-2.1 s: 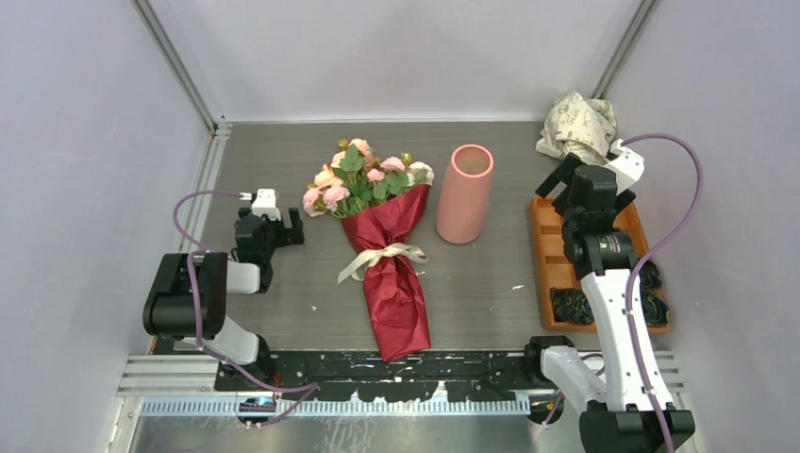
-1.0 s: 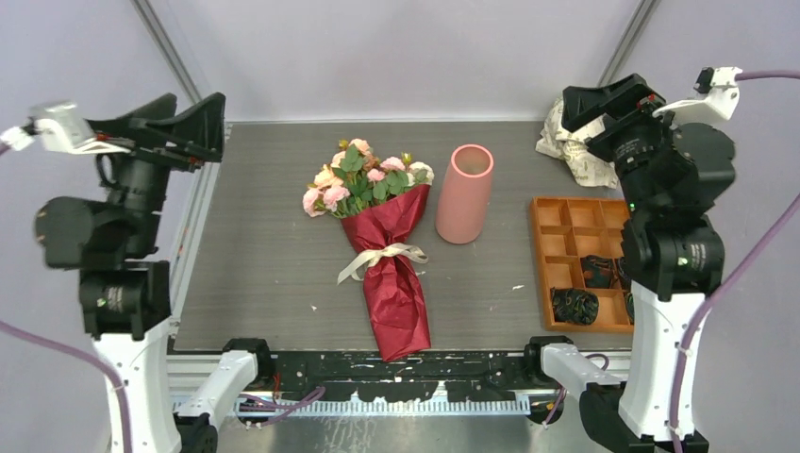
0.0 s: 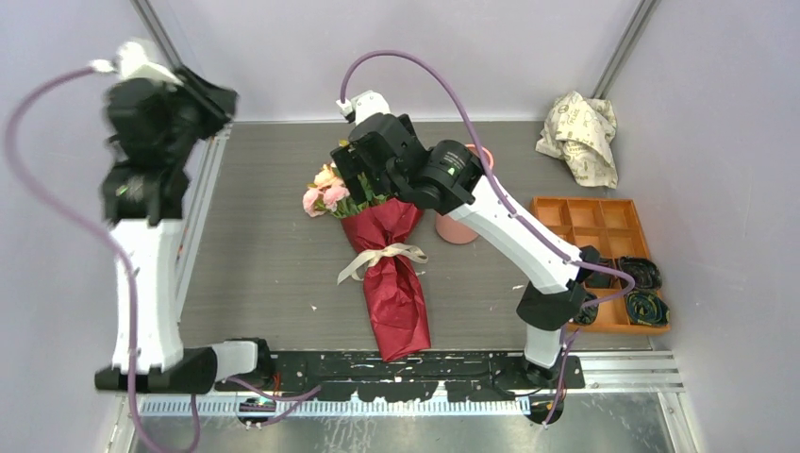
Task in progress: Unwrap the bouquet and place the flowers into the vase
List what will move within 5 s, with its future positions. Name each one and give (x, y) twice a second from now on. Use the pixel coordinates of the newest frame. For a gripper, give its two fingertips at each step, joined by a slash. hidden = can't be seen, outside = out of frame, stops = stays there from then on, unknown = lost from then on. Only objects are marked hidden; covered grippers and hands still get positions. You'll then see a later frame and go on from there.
robot's left gripper: (228, 101)/(239, 94) (236, 189)/(248, 180) (236, 196)/(249, 188) (235, 197)/(248, 189) (234, 197)/(246, 189) (234, 197)/(246, 189) (234, 197)/(246, 189) (235, 199)/(247, 191) (245, 204)/(257, 197) (275, 214)/(284, 207) (294, 215)/(303, 209)
robot's right gripper: (358, 183)/(398, 161) (353, 267)/(374, 243) (345, 272)/(361, 253) (353, 268)/(366, 251) (357, 266)/(370, 250) (353, 261)/(370, 240) (363, 265)/(378, 245) (370, 264)/(380, 250) (371, 258)/(374, 252) (366, 244)/(367, 244) (361, 213)/(361, 213)

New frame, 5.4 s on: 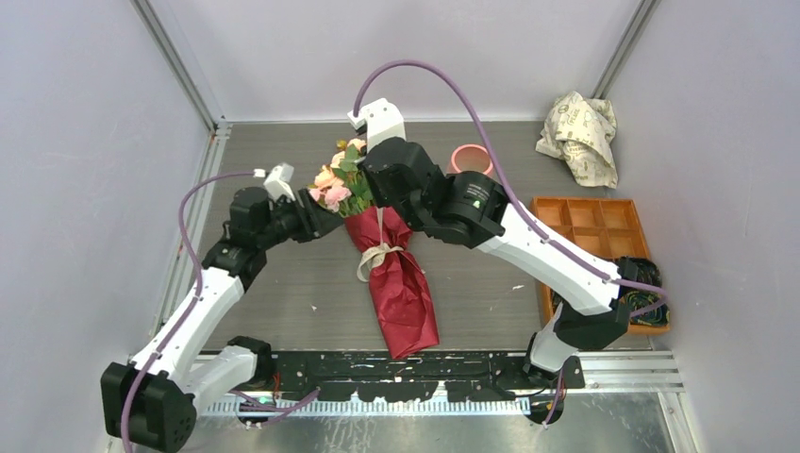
cream ribbon: (379, 252) (395, 228) (408, 209) (408, 209) (409, 207) (411, 205) (400, 212) (382, 230) (380, 239) (363, 237) (363, 238)
robot's left gripper: (333, 221)/(342, 219) (377, 261)/(388, 267) (362, 258)/(383, 269) (370, 258)/(384, 265) (374, 264)/(385, 269) (380, 258)/(383, 260) (369, 248)/(370, 248) (299, 218)/(302, 218) (211, 226)/(214, 225) (270, 227)/(275, 227) (328, 246)/(334, 247)
robot's right gripper: (376, 171)/(377, 171) (407, 151)/(407, 151) (446, 149)/(446, 149) (447, 153)/(447, 153) (445, 154)/(445, 154) (445, 156)/(445, 156) (441, 161)/(441, 161) (442, 165)/(442, 165) (460, 150)/(460, 150) (369, 123)/(372, 122) (382, 180)/(412, 173)

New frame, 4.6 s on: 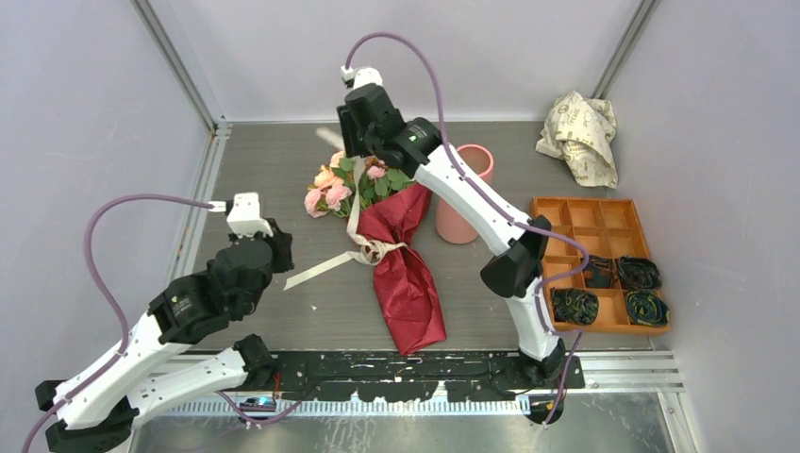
pink and peach flowers: (369, 185) (369, 185) (369, 185) (364, 177) (360, 169) (358, 164) (359, 163) (359, 160) (360, 158) stops
red wrapping paper: (400, 264) (400, 264) (400, 264) (376, 259) (352, 255) (346, 251) (353, 247) (357, 243) (360, 241) (365, 237) (360, 233)
cream ribbon: (356, 235) (366, 239) (364, 229) (346, 226) (328, 224) (317, 227) (312, 234) (314, 232) (318, 230) (322, 227) (322, 217)
robot's left gripper: (285, 234)/(290, 233) (351, 251)/(356, 253) (382, 255)/(391, 258) (349, 244)/(358, 245) (326, 239)/(334, 238) (246, 224)/(257, 217) (266, 243)/(276, 239) (295, 269)/(299, 267) (298, 270)/(302, 268) (299, 269)/(303, 267) (314, 271)/(317, 269)
robot's right gripper: (350, 141)/(369, 136) (399, 184)/(429, 179) (422, 226)/(446, 223) (407, 242)/(425, 241) (384, 238)/(399, 235) (333, 230)/(346, 224) (348, 241)/(359, 233) (352, 234)/(364, 224) (356, 229)/(368, 218) (362, 223)/(367, 219) (360, 210)/(363, 209)

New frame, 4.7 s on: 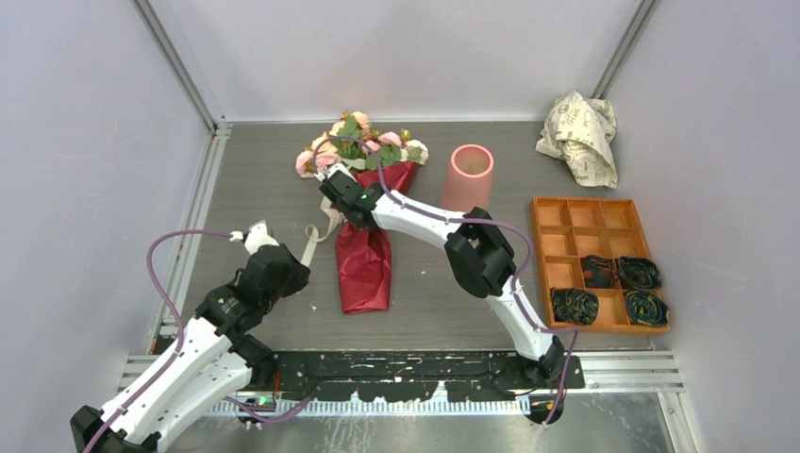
red wrapping paper: (368, 234) (353, 233) (360, 238) (367, 228) (369, 223) (365, 226) (360, 230) (358, 231) (357, 230) stops
cream ribbon: (325, 225) (320, 210) (326, 210) (328, 204) (328, 201) (326, 201) (325, 202) (324, 203) (324, 202) (325, 200) (332, 197)
robot's left gripper: (303, 271)/(306, 269) (328, 266)/(332, 264) (345, 270)/(347, 269) (368, 247)/(369, 247) (354, 256)/(355, 255) (340, 262)/(341, 261) (331, 265)/(332, 265) stops
robot's right gripper: (367, 216)/(369, 215) (355, 205)/(358, 204) (356, 211)/(358, 209) (355, 172)/(369, 166) (363, 213)/(378, 204) (357, 213)/(373, 203) (357, 224)/(373, 214) (352, 227)/(367, 214) (361, 223)/(367, 218) (358, 201)/(359, 200) (354, 180)/(355, 180)

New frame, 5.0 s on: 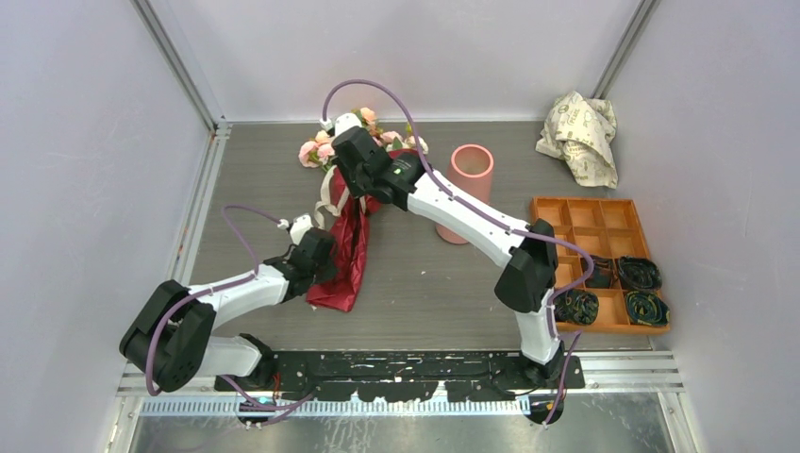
pink and peach flowers: (360, 144) (374, 141) (383, 152) stops
red wrapping paper: (354, 225) (354, 224) (363, 236) stops
cream ribbon: (332, 196) (342, 195) (356, 219) (357, 227) (356, 228) (355, 227) (360, 215) (377, 192) (416, 217) (453, 241) (475, 257)
robot's left gripper: (329, 267)/(330, 266) (331, 265)/(332, 264) (327, 266)/(328, 265) (257, 225)/(259, 224) (219, 245)/(221, 242) (216, 248)/(219, 245) (230, 246)/(233, 243) (260, 234)/(263, 232) (313, 226)/(316, 225) (349, 231)/(366, 232) (372, 225)/(390, 232)
robot's right gripper: (355, 180)/(356, 180) (365, 164)/(367, 163) (387, 156)/(394, 153) (343, 223)/(358, 213) (319, 240)/(334, 229) (332, 242)/(334, 240) (333, 202)/(333, 202) (391, 146)/(392, 145) (477, 173)/(483, 172) (498, 203)/(547, 210) (478, 209)/(523, 213)

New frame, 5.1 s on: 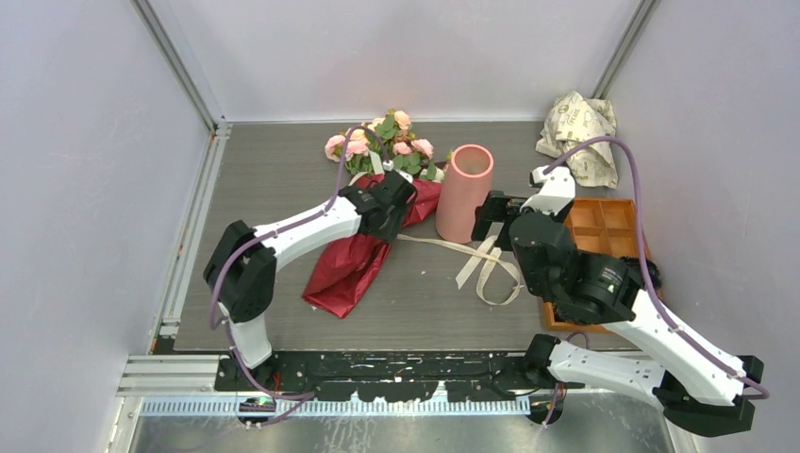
red wrapping paper: (368, 240) (368, 240) (368, 240) (368, 240) (368, 240) (367, 240) (359, 238) (342, 250) stops
robot's left gripper: (368, 227)/(386, 235) (377, 221)/(383, 224) (379, 224)/(389, 228) (384, 218)/(394, 222) (385, 225)/(393, 228) (381, 214)/(382, 214) (304, 200)/(305, 200) (263, 234)/(264, 234) (257, 244)/(258, 243) stops
robot's right gripper: (479, 208)/(524, 212) (478, 211)/(521, 213) (470, 216)/(512, 217) (462, 218)/(503, 217) (461, 219)/(502, 218) (454, 220)/(495, 219) (426, 226)/(463, 221) (372, 241)/(404, 232) (327, 248)/(356, 236) (319, 254)/(339, 245) (348, 243)/(348, 243)

